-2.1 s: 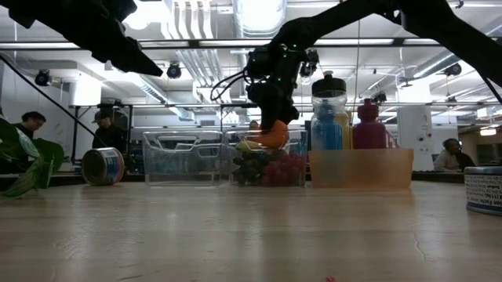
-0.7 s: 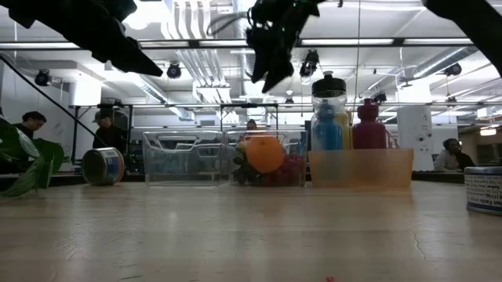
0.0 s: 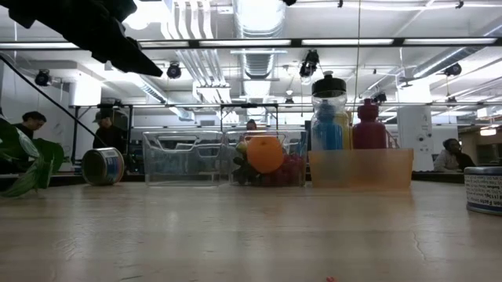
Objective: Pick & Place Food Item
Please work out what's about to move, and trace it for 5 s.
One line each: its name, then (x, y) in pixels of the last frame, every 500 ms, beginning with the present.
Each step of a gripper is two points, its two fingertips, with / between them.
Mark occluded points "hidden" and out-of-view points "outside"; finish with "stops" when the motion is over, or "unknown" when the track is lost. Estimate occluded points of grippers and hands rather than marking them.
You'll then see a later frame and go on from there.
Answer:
robot's left gripper: (163, 75)/(154, 69) (162, 75)/(154, 69) (162, 75)/(154, 70) (162, 75)/(154, 70) (162, 75)/(154, 70) (162, 75)/(154, 70) (162, 75)/(154, 70) (162, 75)/(154, 70) (162, 76)/(154, 69) (157, 77)/(156, 60) (153, 65)/(158, 42)
robot's right gripper: outside outside outside/(330, 5) outside/(361, 8) (408, 3)/(389, 32) outside/(389, 28) stops

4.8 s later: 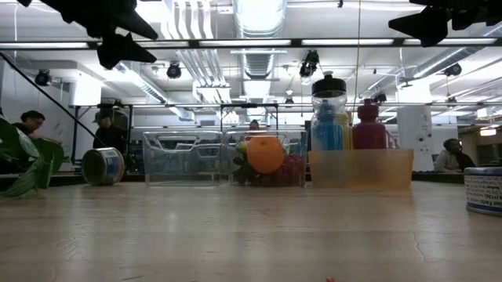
robot's left gripper: (157, 61)/(157, 40) (139, 78)/(153, 62) (111, 86)/(140, 79) (103, 98)/(132, 94) (99, 118)/(128, 114) (118, 124)/(146, 118) (123, 122)/(149, 116) (110, 125)/(137, 119) stops

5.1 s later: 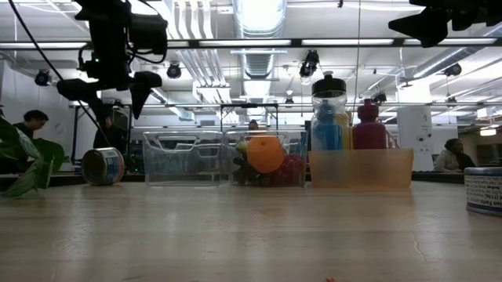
gold-lidded food can: (103, 166) (103, 166) (103, 166) (103, 166) (104, 166) (106, 165) (114, 163) (119, 154) (125, 133) (141, 101) (167, 86)
robot's left gripper: (105, 126)/(137, 119) (87, 147)/(119, 138) (91, 149)/(122, 139) (91, 163)/(121, 152) (87, 176)/(117, 163) (96, 174)/(112, 167) (108, 170)/(124, 164) (112, 164)/(128, 157) (121, 142)/(135, 134) (140, 107)/(151, 97) (166, 93)/(175, 81)

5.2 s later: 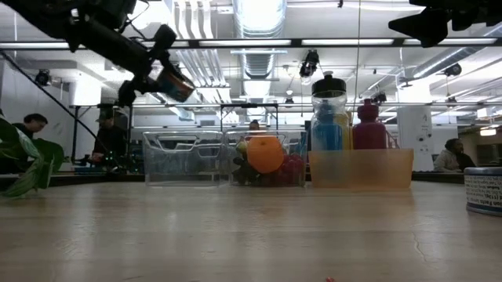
gold-lidded food can: (176, 84) (183, 105) (190, 127) (198, 149) (193, 158) (190, 165) stops
robot's left gripper: (176, 92)/(185, 80) (195, 109)/(207, 99) (195, 135)/(209, 129) (193, 151)/(208, 146) (184, 155)/(202, 150) (179, 158)/(201, 152) (181, 153)/(204, 147) (177, 146)/(208, 136) (190, 99)/(215, 83) (202, 44)/(222, 25) (192, 10)/outside

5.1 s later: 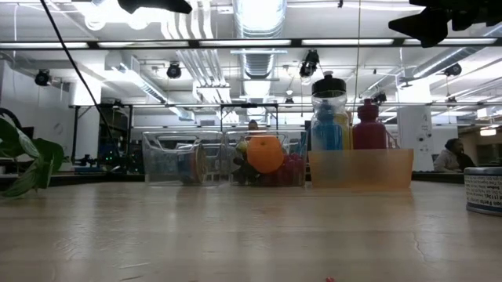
blue and yellow tuna can: hidden hidden hidden hidden hidden hidden (77, 189) (141, 185) (172, 183) (177, 183) (177, 183)
robot's left gripper: (192, 9)/outside (165, 23)/outside (68, 61)/(134, 16) outside outside outside (67, 191)/(134, 169) (154, 183)/(197, 157) (192, 171)/(222, 143) (222, 89)/(236, 51) (205, 66)/(216, 19)

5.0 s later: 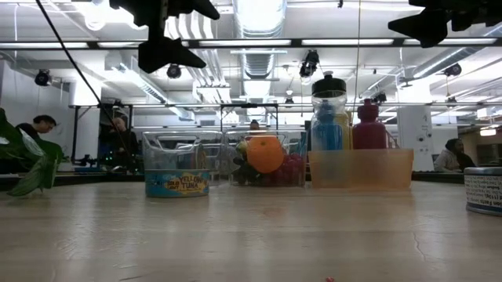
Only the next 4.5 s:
robot's left gripper: (205, 66)/(216, 19) (204, 64)/(216, 16) (203, 66)/(214, 18) (201, 67)/(213, 21) (206, 59)/(210, 21) (157, 90)/(181, 57) (113, 137)/(152, 121) (118, 146)/(160, 130) (126, 144)/(168, 125) (126, 145)/(170, 125)

